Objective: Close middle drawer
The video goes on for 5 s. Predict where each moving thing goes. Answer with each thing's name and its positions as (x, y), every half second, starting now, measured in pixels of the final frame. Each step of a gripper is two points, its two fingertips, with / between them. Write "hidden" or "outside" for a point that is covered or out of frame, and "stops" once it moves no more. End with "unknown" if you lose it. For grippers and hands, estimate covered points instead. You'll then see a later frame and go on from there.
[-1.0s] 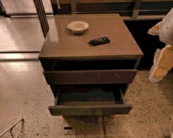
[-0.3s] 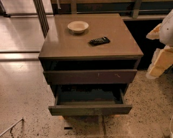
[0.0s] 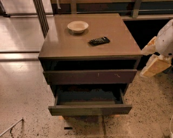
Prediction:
robot gripper: (142, 53)/(142, 76) (132, 78)/(133, 86) (128, 89)/(129, 91) (127, 92)/(128, 95) (124, 103)/(126, 106) (120, 114)/(121, 116) (118, 120)/(119, 122) (117, 122)/(118, 124) (118, 120)/(119, 123) (118, 119)/(118, 121) (116, 118)/(116, 120)

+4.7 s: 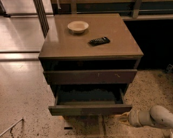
dark gray drawer: (90, 101) (90, 101) (90, 101) (90, 100) (90, 99) (90, 97) (90, 95) (90, 92) (89, 90) stops
robot gripper: (118, 119)/(118, 121) (115, 118)/(115, 120) (112, 115)/(113, 117) (110, 112)/(111, 114) (109, 109)/(110, 111) (110, 106)/(110, 108) (110, 102)/(111, 104) (110, 99)/(110, 101) (110, 96)/(110, 99) (110, 95)/(110, 97) (110, 96)/(110, 99)

